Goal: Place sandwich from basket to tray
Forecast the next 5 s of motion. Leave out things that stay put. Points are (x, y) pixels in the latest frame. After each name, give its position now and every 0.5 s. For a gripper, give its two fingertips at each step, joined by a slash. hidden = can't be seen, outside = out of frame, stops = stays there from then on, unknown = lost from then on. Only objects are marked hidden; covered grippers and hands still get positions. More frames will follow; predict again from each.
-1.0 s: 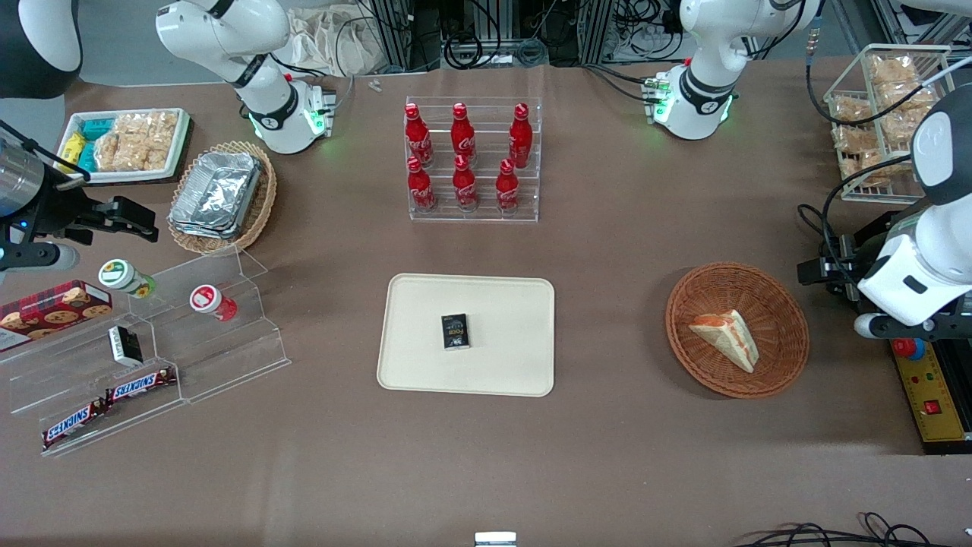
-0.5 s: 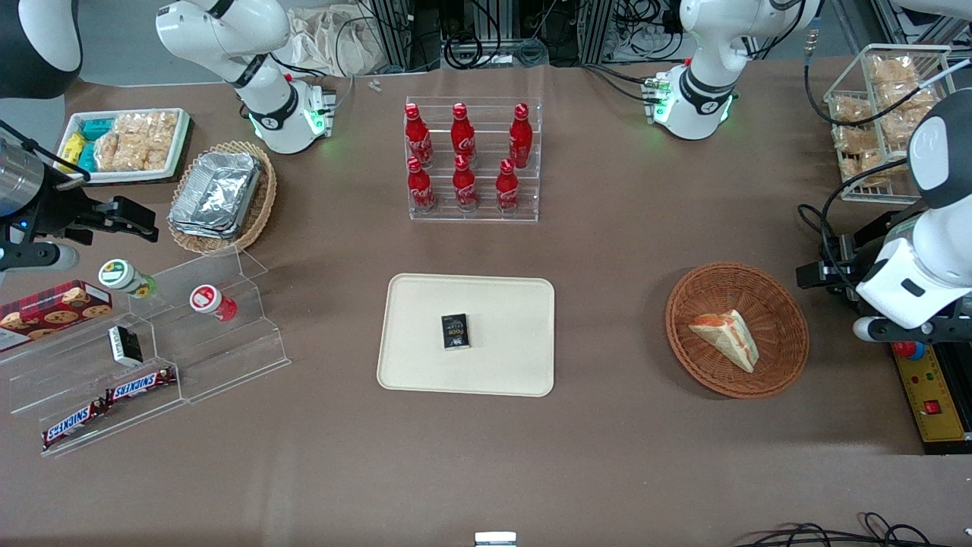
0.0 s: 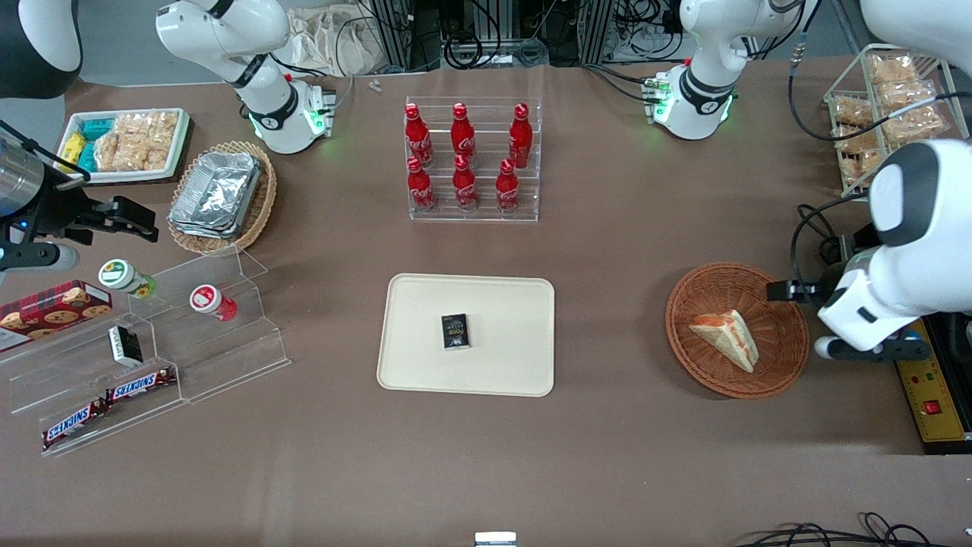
triangular sandwich: (727, 337) (727, 337) (727, 337) (727, 337) (728, 338) (737, 330) (718, 307) (656, 304) (574, 317) (539, 321) (532, 322)
gripper: (772, 301)/(826, 300) (742, 330)/(788, 320) (724, 340)/(761, 320) (718, 346)/(751, 324) (722, 345)/(740, 330) (738, 333)/(743, 329) (744, 304)/(751, 300) (653, 287)/(661, 286) (565, 301)/(573, 302) (533, 312)/(540, 313) (526, 315)/(537, 317)

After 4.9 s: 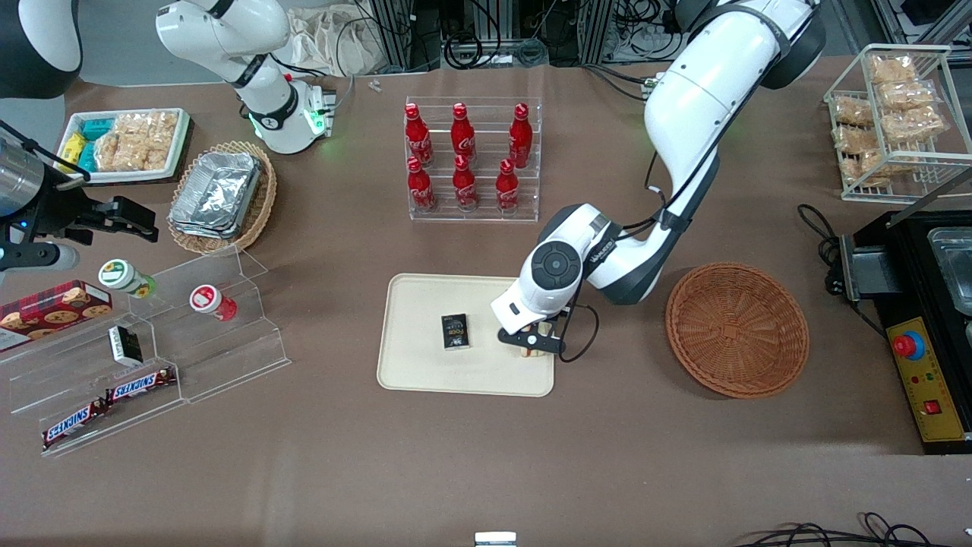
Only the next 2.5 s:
gripper: (529, 315)/(537, 317) (512, 316)/(548, 321) (528, 316)/(572, 320) (602, 294)/(654, 301) (691, 281)/(750, 284) (782, 270)/(846, 270)

